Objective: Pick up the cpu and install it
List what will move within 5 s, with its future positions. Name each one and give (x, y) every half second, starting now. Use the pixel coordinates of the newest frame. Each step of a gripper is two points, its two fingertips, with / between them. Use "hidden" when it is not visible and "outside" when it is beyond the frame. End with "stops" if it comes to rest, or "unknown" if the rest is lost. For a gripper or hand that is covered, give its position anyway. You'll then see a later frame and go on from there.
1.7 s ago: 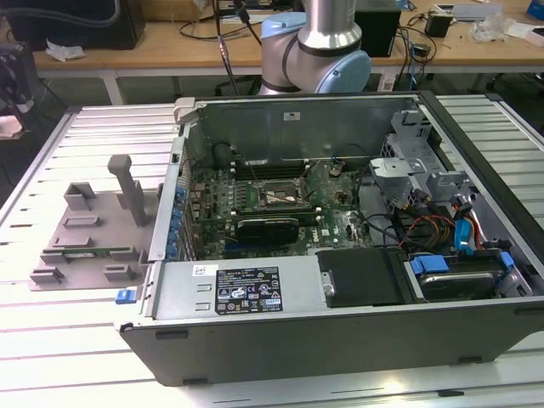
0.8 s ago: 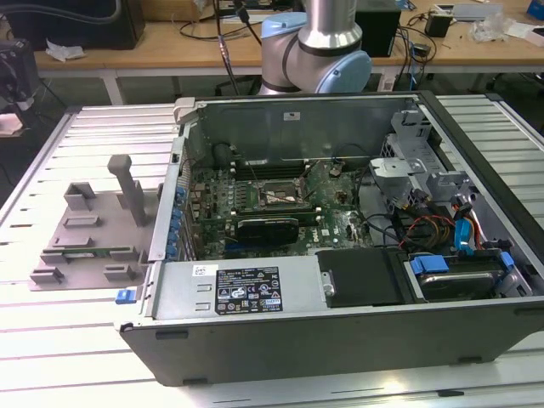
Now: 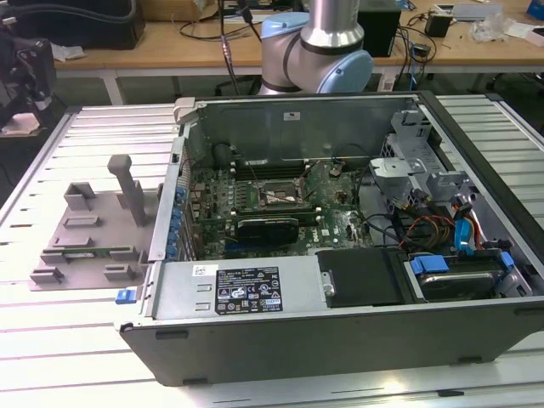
square silver CPU: (19, 125) (31, 125) (43, 125) (59, 124) (89, 123) (127, 121) (146, 120) (162, 120) (177, 119) (194, 118) (215, 117)
gripper: (46, 130)/(10, 131) (58, 130)/(22, 131) (70, 129)/(34, 130) (85, 129)/(49, 130) (111, 128)/(75, 129) (152, 127)/(117, 128) (168, 126)/(133, 127) (185, 125)/(150, 127) (198, 125)/(163, 126) (219, 124)/(184, 125) (234, 124)/(200, 125)

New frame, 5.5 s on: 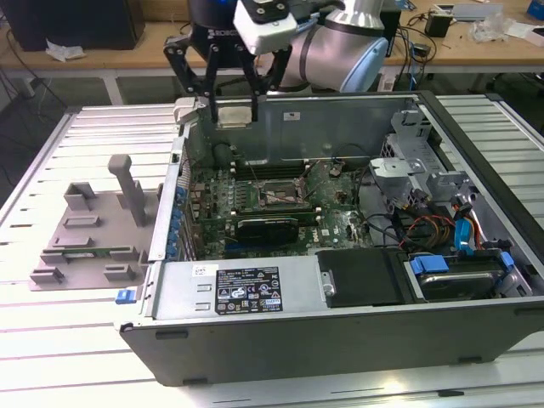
square silver CPU: (235, 117) (252, 116) (264, 117) (269, 119) (273, 121) (277, 123) (278, 126) (279, 129) stops
gripper: (254, 123)/(220, 124) (269, 123)/(235, 124) (283, 122)/(249, 123) (284, 122)/(250, 123) (288, 125)/(254, 126) (294, 129)/(261, 130) (295, 132)/(263, 133) stops

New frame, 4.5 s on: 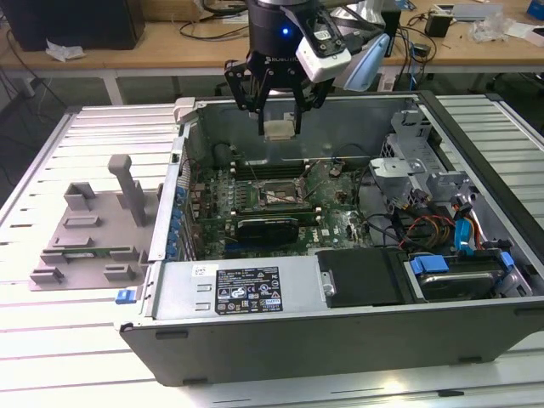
square silver CPU: (279, 131) (279, 131) (280, 132) (280, 133) (280, 138) (280, 142) (280, 146) (280, 149) (280, 151) stops
gripper: (294, 135)/(264, 136) (295, 135)/(264, 136) (294, 136)/(265, 137) (294, 138)/(265, 139) (294, 143)/(265, 144) (294, 147)/(266, 148) (294, 150)/(266, 151) (294, 151)/(267, 152) (294, 153)/(267, 154) (294, 156)/(267, 157) (291, 160)/(265, 161)

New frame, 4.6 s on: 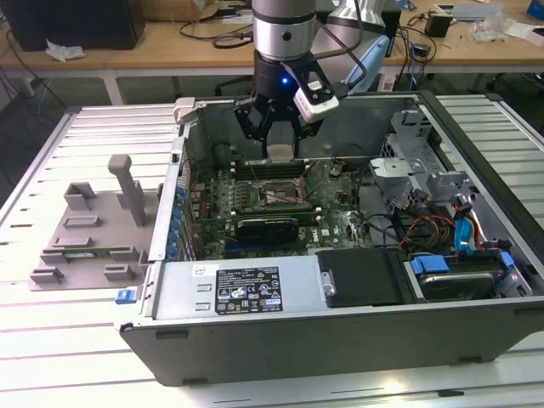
gripper: (293, 156)/(267, 157) (291, 160)/(265, 161) (291, 160)/(265, 161) (291, 161)/(265, 162) (291, 161)/(265, 162) (291, 161)/(265, 162) (292, 163)/(266, 161) (292, 165)/(267, 160) stops

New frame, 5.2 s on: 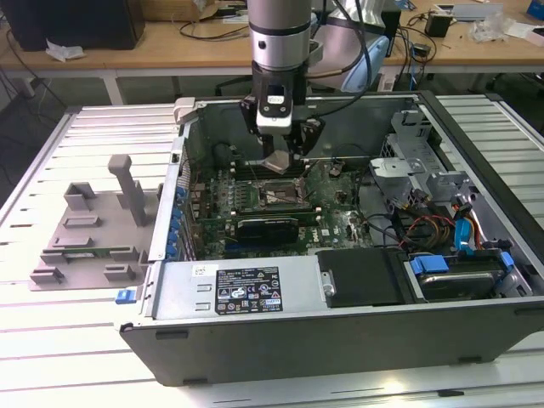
square silver CPU: (278, 162) (278, 163) (278, 163) (278, 164) (278, 164) (278, 165) (278, 165) (278, 166) (278, 169) (279, 173) (279, 176)
gripper: (292, 169)/(271, 159) (291, 171)/(272, 158) (290, 172)/(274, 158) (290, 173)/(275, 158) (288, 174)/(277, 158) (287, 176)/(279, 159) (285, 177)/(281, 159) (284, 178)/(282, 161) (285, 182)/(282, 165) (285, 186)/(282, 169) (285, 189)/(282, 172)

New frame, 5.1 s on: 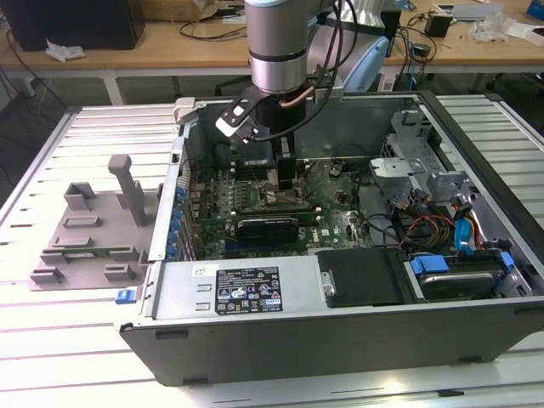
square silver CPU: (279, 177) (279, 178) (280, 180) (280, 182) (280, 183) (281, 185) (281, 187) stops

